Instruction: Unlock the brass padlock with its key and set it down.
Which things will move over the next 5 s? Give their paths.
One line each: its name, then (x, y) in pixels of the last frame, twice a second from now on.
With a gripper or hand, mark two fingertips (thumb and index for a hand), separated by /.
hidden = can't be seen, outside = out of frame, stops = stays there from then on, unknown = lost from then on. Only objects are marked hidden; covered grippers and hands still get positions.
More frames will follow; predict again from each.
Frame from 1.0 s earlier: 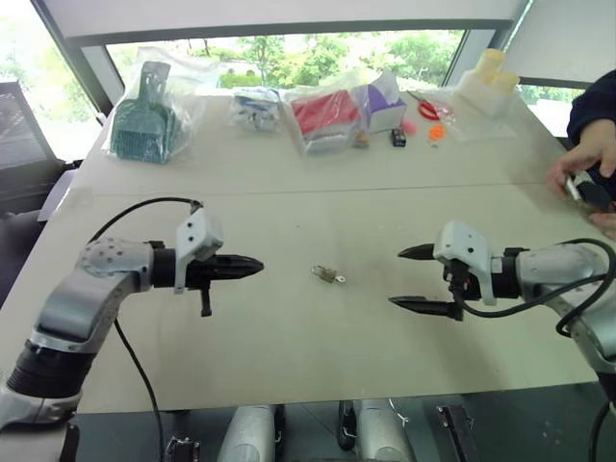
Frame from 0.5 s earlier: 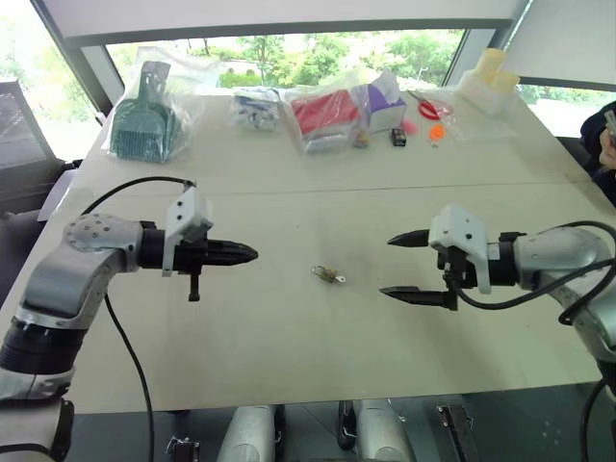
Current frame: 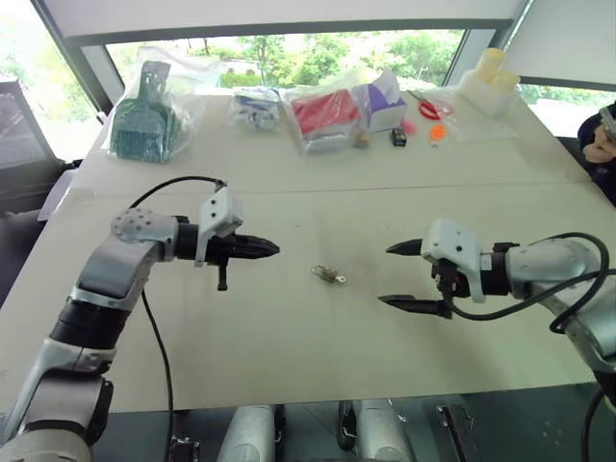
brass padlock with key: (327, 274) (329, 274) (334, 274) (332, 272) (326, 257) (314, 230) (315, 230) (317, 233) (310, 228) (310, 222) (308, 221)
left gripper: (280, 248)/(279, 251) (325, 236)/(321, 274) (332, 258)/(323, 293) (337, 263)/(331, 288) (327, 251)/(325, 265) (313, 225)/(313, 238) (314, 223)/(314, 237) (317, 226)/(314, 241) (309, 221)/(308, 236) (307, 214)/(309, 229) (308, 215)/(308, 229)
right gripper: (385, 251)/(377, 297) (395, 257)/(381, 303) (394, 262)/(380, 308) (391, 260)/(376, 305) (370, 236)/(358, 283) (335, 208)/(328, 244) (323, 222)/(323, 232) (323, 232)/(322, 237) (315, 215)/(317, 235) (308, 213)/(312, 228) (306, 216)/(309, 226)
hand on the left: (604, 131)/(610, 154) (602, 138)/(611, 161) (607, 141)/(614, 166) (605, 143)/(613, 167) (602, 140)/(612, 165) (603, 139)/(612, 164) (598, 135)/(610, 160) (599, 133)/(610, 158) stops

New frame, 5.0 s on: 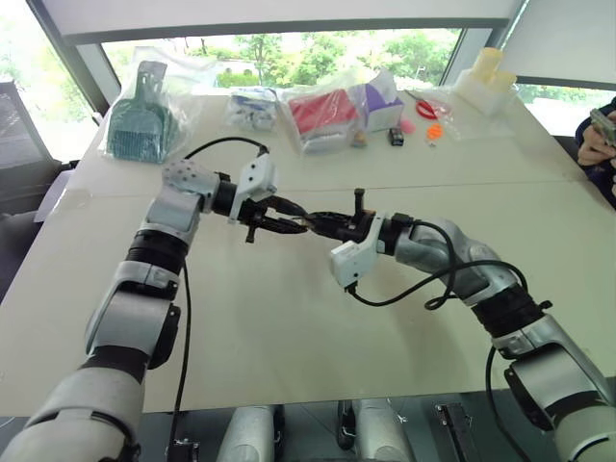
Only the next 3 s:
brass padlock with key: (308, 221) (307, 222) (307, 222) (311, 223) (316, 224) (328, 233) (329, 238)
left gripper: (308, 215)/(308, 229) (297, 193)/(297, 221) (296, 222)/(295, 225) (291, 225)/(290, 227) (284, 224)/(283, 227) (275, 235)/(274, 238) (272, 240)/(271, 243)
right gripper: (306, 216)/(309, 226) (304, 217)/(308, 226) (304, 217)/(308, 226) (307, 218)/(311, 228) (311, 220)/(315, 230) (328, 223)/(331, 246) (337, 220)/(339, 262)
hand on the right: (608, 117)/(610, 151) (605, 122)/(607, 152) (603, 123)/(609, 162) (603, 122)/(608, 162) (602, 121)/(608, 162) (599, 121)/(604, 161) (596, 121)/(602, 161)

